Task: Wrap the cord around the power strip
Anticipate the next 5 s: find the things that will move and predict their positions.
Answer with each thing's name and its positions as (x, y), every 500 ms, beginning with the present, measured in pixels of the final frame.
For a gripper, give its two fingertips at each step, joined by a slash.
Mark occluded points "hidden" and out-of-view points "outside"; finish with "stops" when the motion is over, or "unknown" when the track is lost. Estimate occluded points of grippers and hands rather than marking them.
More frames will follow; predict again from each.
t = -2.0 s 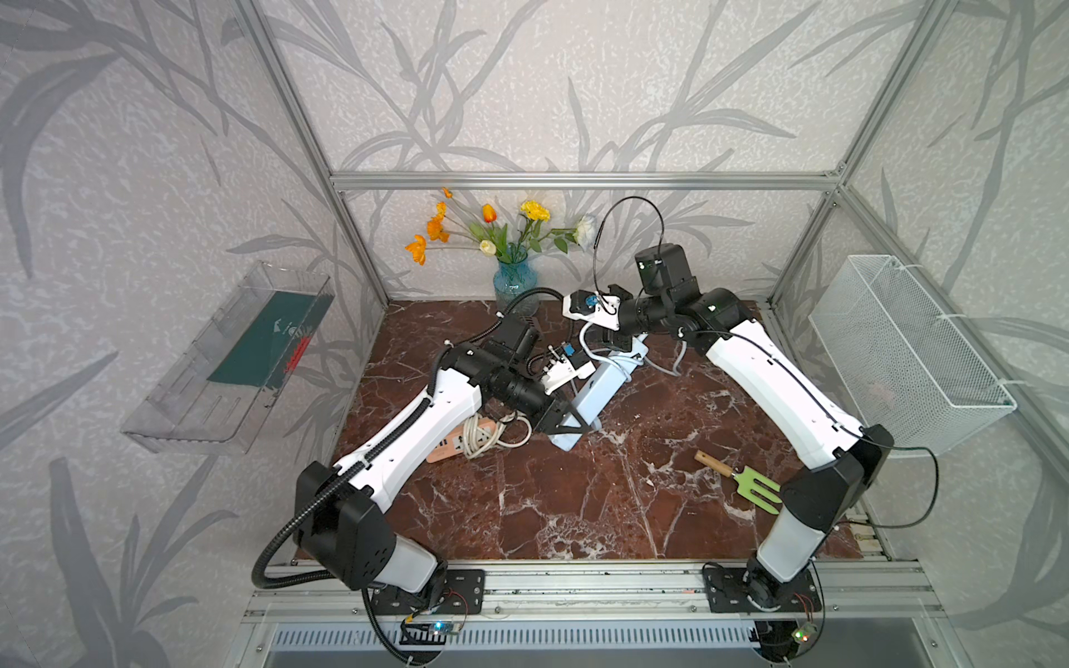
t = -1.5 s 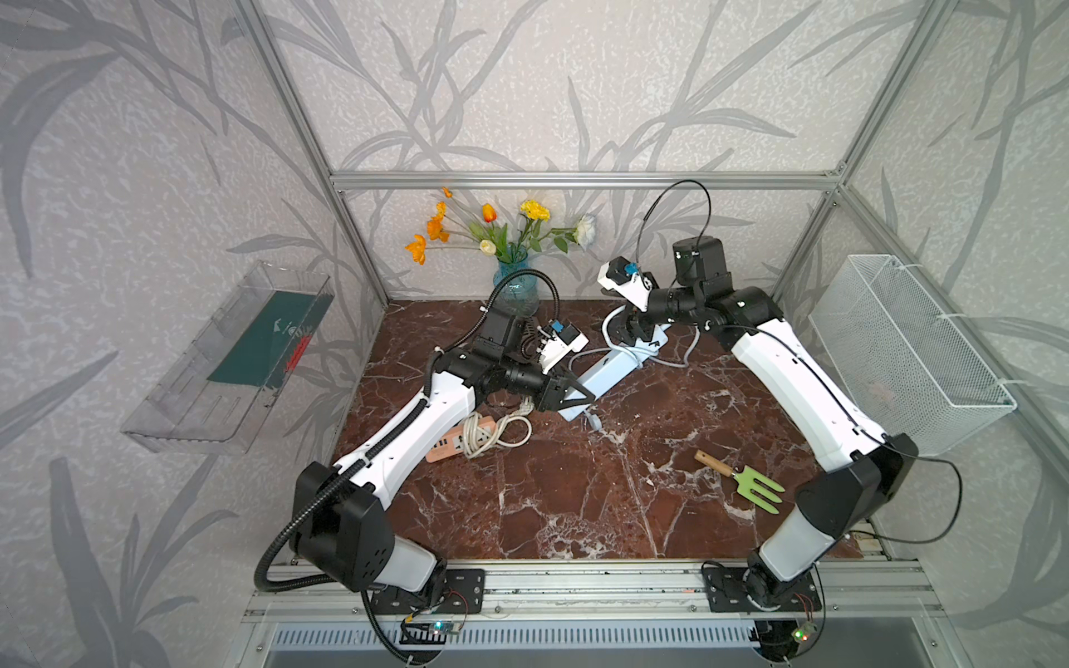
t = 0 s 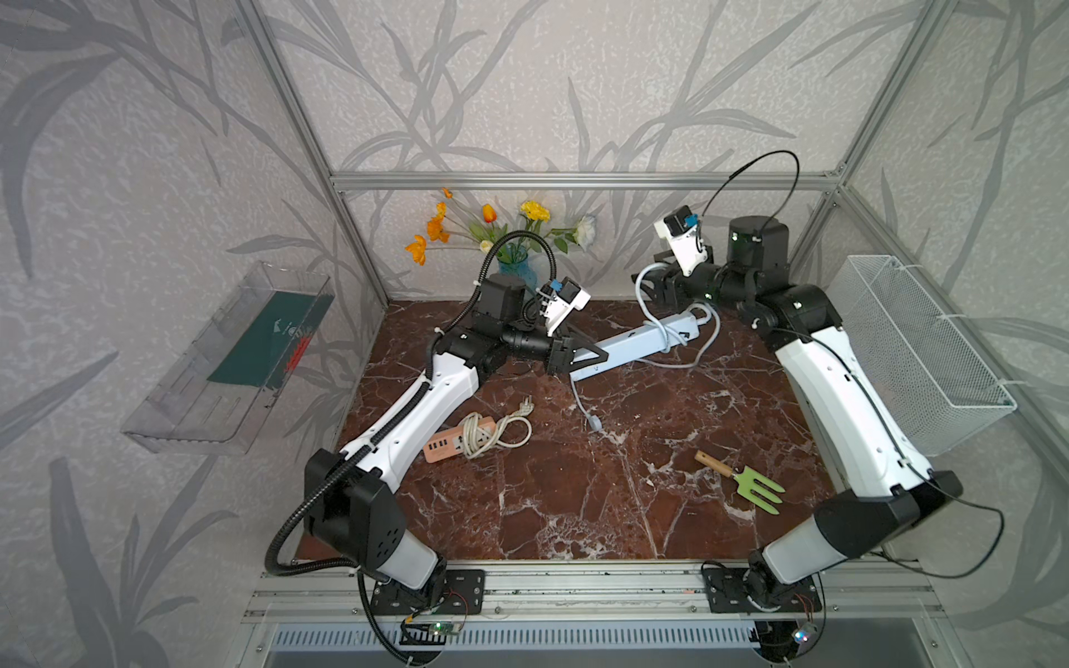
light blue power strip: (633, 346) (634, 342) (628, 325) (611, 291) (610, 286) (633, 274) (639, 269) (640, 267) (646, 269) (626, 284) (618, 339)
light blue cord with plug: (655, 339) (642, 325) (628, 314) (613, 306) (610, 309) (632, 300) (636, 300) (633, 304) (641, 299) (635, 317) (631, 354)
robot's left gripper: (605, 352)/(608, 358) (602, 363)/(604, 367) (609, 343)/(609, 349) (586, 310)/(589, 314) (580, 303)/(584, 305) (602, 290)/(607, 296) (602, 287)/(607, 291) (603, 285)/(610, 290) (611, 287)/(617, 292) (595, 299)/(602, 303) (595, 349)/(602, 352)
robot's right gripper: (631, 278)/(652, 259) (619, 285)/(641, 263) (624, 273)/(645, 259) (643, 313)/(668, 301) (658, 331)/(691, 321) (607, 315)/(641, 306) (631, 330)/(667, 323) (612, 352)/(646, 342) (608, 296)/(632, 296) (640, 323)/(642, 323) (634, 340)/(637, 343)

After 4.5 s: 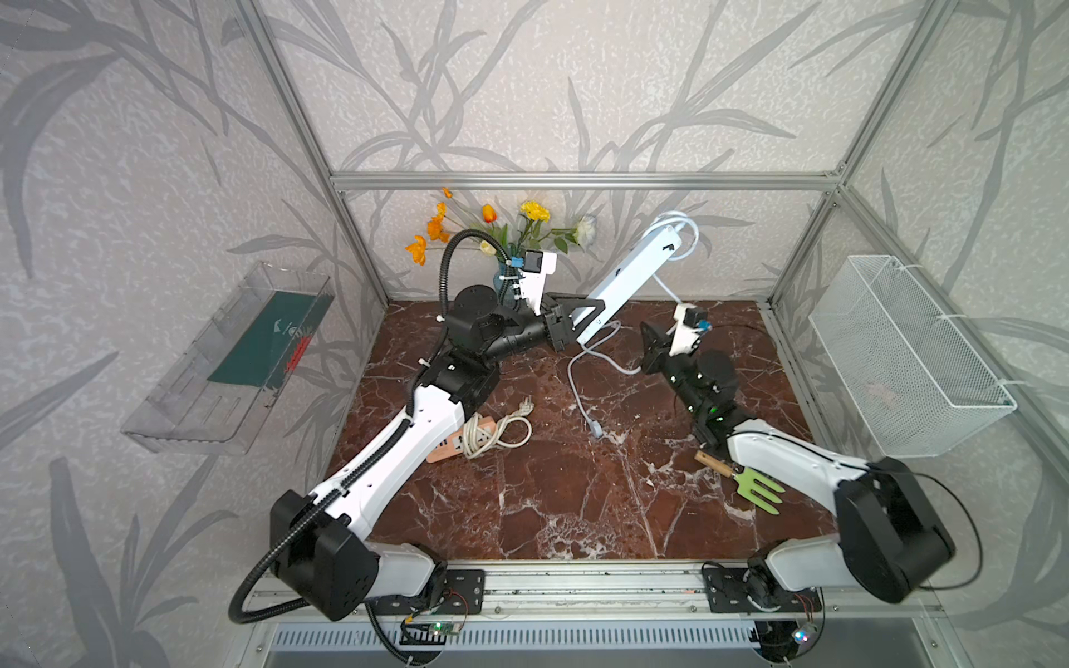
light blue power strip: (626, 284) (618, 339) (621, 332) (622, 334) (622, 334) (620, 330) (624, 297) (628, 277) (624, 310) (615, 364) (612, 366)
light blue cord with plug: (635, 317) (631, 354) (601, 361) (601, 358) (599, 357) (595, 353) (594, 339) (597, 332) (608, 347) (625, 371) (641, 376)
robot's left gripper: (595, 299)/(602, 303) (595, 349)/(602, 352) (597, 345)/(604, 348) (601, 350)/(607, 354) (607, 365)/(615, 371) (603, 357)/(610, 361) (601, 332)/(607, 338) (609, 316)/(614, 325) (556, 307)/(567, 314) (578, 387)/(583, 397) (572, 397)/(575, 407)
robot's right gripper: (640, 323)/(642, 323) (634, 340)/(637, 343) (623, 333)/(627, 345) (614, 327)/(622, 339) (606, 330)/(614, 340) (600, 326)/(611, 332) (613, 343)/(619, 336) (586, 345)/(602, 331) (623, 364)/(626, 363) (616, 284)/(617, 281) (613, 276)/(615, 271)

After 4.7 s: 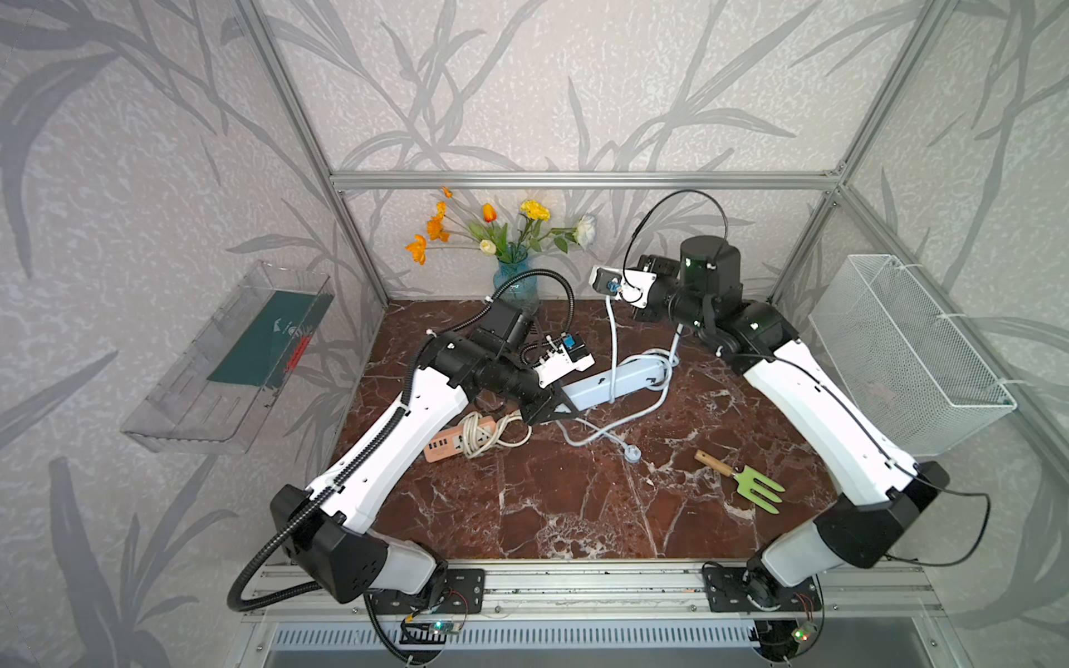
light blue power strip: (611, 386) (613, 354) (608, 302) (605, 272) (605, 268) (608, 266) (582, 255) (566, 286) (608, 379) (591, 306) (638, 274)
light blue cord with plug: (631, 381) (648, 374) (649, 341) (623, 300) (605, 286) (605, 282) (593, 279) (605, 307) (630, 339) (621, 304) (648, 286)
robot's left gripper: (574, 404)/(578, 415) (566, 384)/(571, 394) (587, 321)/(590, 330) (586, 301)/(591, 309) (586, 300)/(591, 308) (588, 301)/(593, 309) (586, 294)/(591, 301) (520, 295)/(530, 301) (574, 393)/(579, 403) (567, 334)/(573, 343) (604, 302)/(609, 314)
robot's right gripper: (615, 273)/(617, 270) (612, 270)/(616, 263) (608, 315)/(627, 300) (594, 318)/(624, 300) (574, 344)/(601, 325) (555, 375)/(579, 352) (557, 352)/(559, 351) (659, 312)/(662, 310) (619, 233)/(621, 230) (619, 299)/(621, 297) (582, 316)/(589, 312)

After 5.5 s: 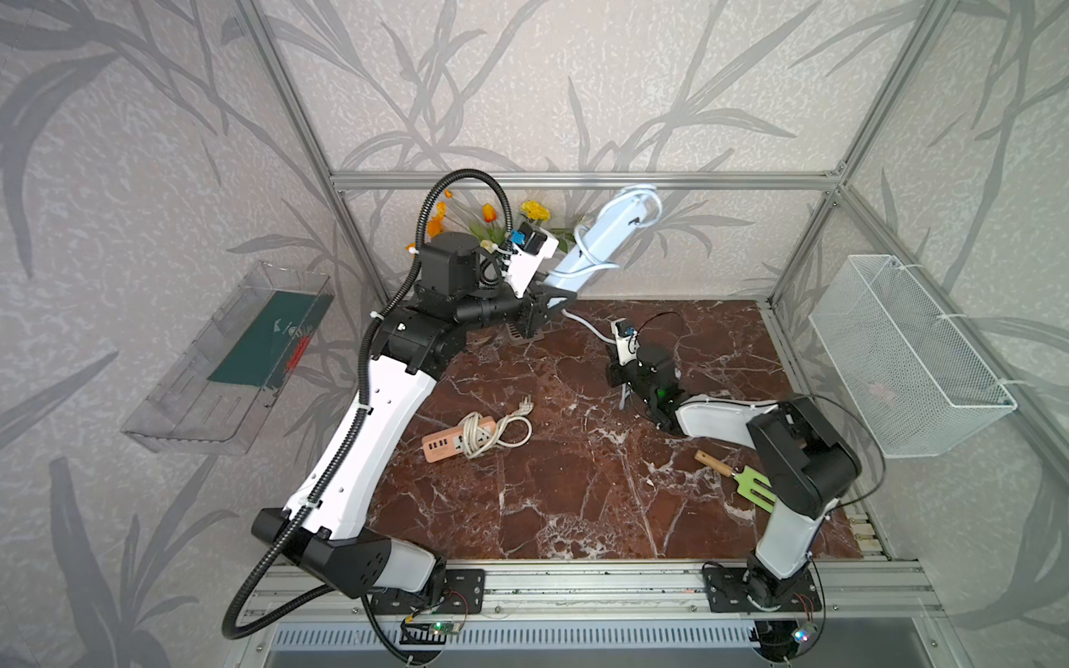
light blue power strip: (595, 250) (560, 324) (608, 342) (608, 291) (577, 254) (587, 296) (625, 391) (608, 322) (568, 313) (570, 336) (572, 349)
light blue cord with plug: (608, 276) (627, 336) (636, 314) (631, 275) (606, 265) (617, 292) (651, 346) (633, 306) (595, 310) (590, 323) (590, 332)
robot's left gripper: (564, 285)/(572, 294) (534, 352)/(543, 359) (578, 366)/(582, 377) (589, 316)/(595, 325) (586, 294)/(593, 305) (512, 325)/(521, 331) (590, 403)/(594, 414) (584, 345)/(590, 354) (543, 329)/(552, 335) (554, 366)/(561, 373) (568, 386)/(574, 392)
robot's right gripper: (608, 345)/(610, 344) (661, 292)/(664, 290) (632, 246)/(634, 244) (610, 302)/(615, 299) (602, 324)/(604, 324) (643, 319)/(645, 318) (634, 233)/(637, 231) (623, 296)/(625, 295) (612, 342)/(613, 341) (601, 356)/(601, 353) (588, 344)/(588, 342)

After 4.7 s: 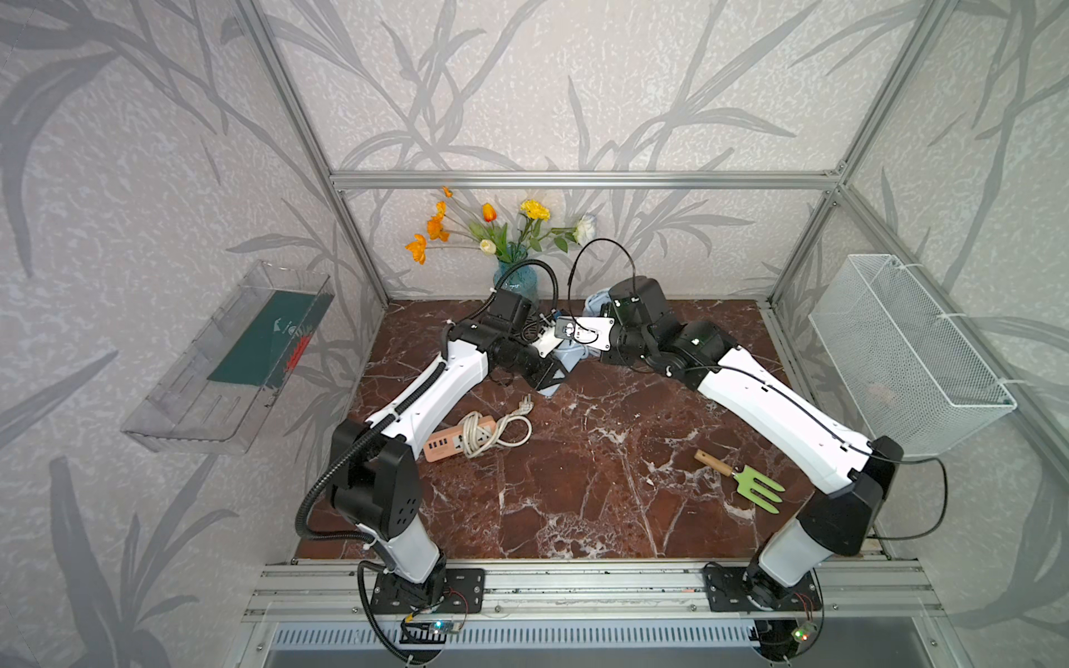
light blue power strip: (573, 346) (572, 351) (580, 362) (592, 367) (599, 337) (607, 323) (617, 316) (623, 316) (616, 315) (574, 334) (621, 418)
light blue cord with plug: (590, 327) (590, 334) (596, 346) (604, 351) (610, 318) (616, 302) (629, 293) (634, 289) (629, 290) (600, 326) (661, 423)
robot's left gripper: (563, 373)/(570, 380) (564, 382)/(570, 387) (569, 403)/(577, 406) (582, 397)/(591, 400) (592, 374)/(600, 378) (599, 355)/(607, 360) (607, 350)/(615, 356) (613, 351)/(621, 358) (605, 345)/(614, 352) (559, 363)/(568, 369) (596, 439)/(601, 449)
robot's right gripper: (591, 329)/(591, 326) (584, 355)/(584, 352) (597, 376)/(600, 374) (602, 385)/(609, 385) (598, 397)/(619, 390) (597, 372)/(624, 361) (591, 345)/(619, 333) (595, 328)/(621, 318) (614, 329)/(617, 328) (612, 346)/(615, 343) (615, 287)/(615, 286)

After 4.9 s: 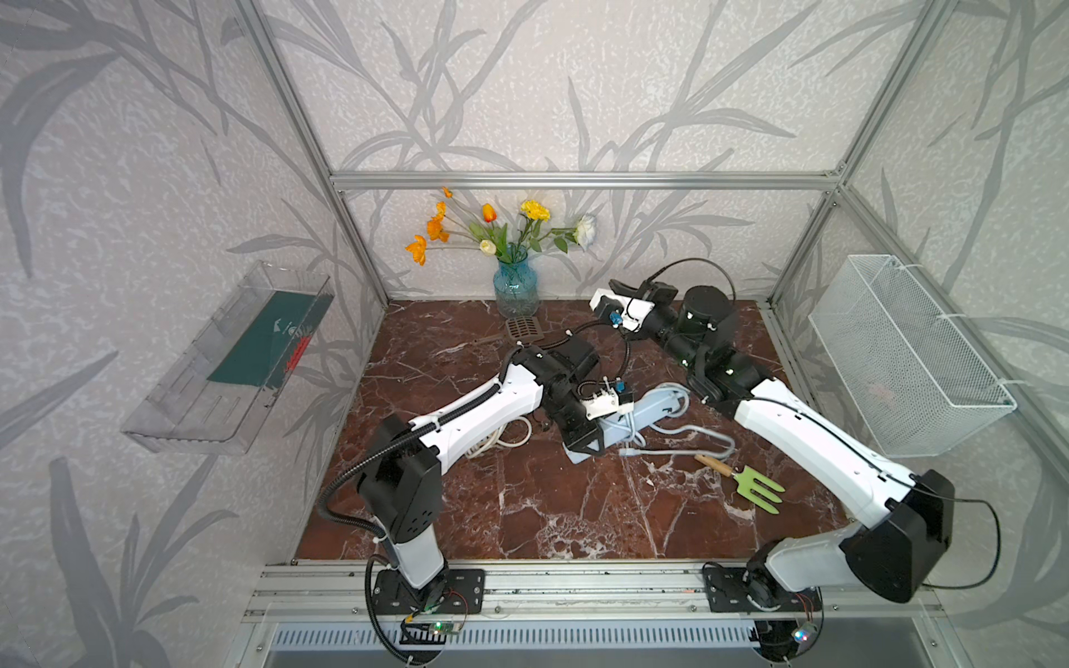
light blue power strip: (623, 424) (608, 384) (603, 362) (613, 357) (601, 344) (583, 356) (601, 407) (603, 389) (608, 364) stops
light blue cord with plug: (665, 424) (639, 406) (626, 364) (631, 357) (626, 349) (600, 341) (628, 376) (626, 361) (623, 339) stops
robot's left gripper: (597, 443)/(601, 452) (586, 406)/(593, 414) (587, 388)/(595, 395) (595, 386)/(602, 393) (583, 373)/(591, 380) (567, 383)/(574, 390) (580, 432)/(584, 442) (584, 416)/(588, 426) (590, 393)/(594, 404) stops
robot's right gripper: (610, 284)/(610, 283) (659, 331)/(684, 318) (664, 416)/(696, 410) (648, 380)/(676, 385) (657, 375)/(659, 375) (633, 326)/(635, 324) (618, 301)/(621, 291) (608, 351)/(619, 332) (607, 352)/(628, 339) (607, 385)/(627, 369) (584, 377)/(607, 361)

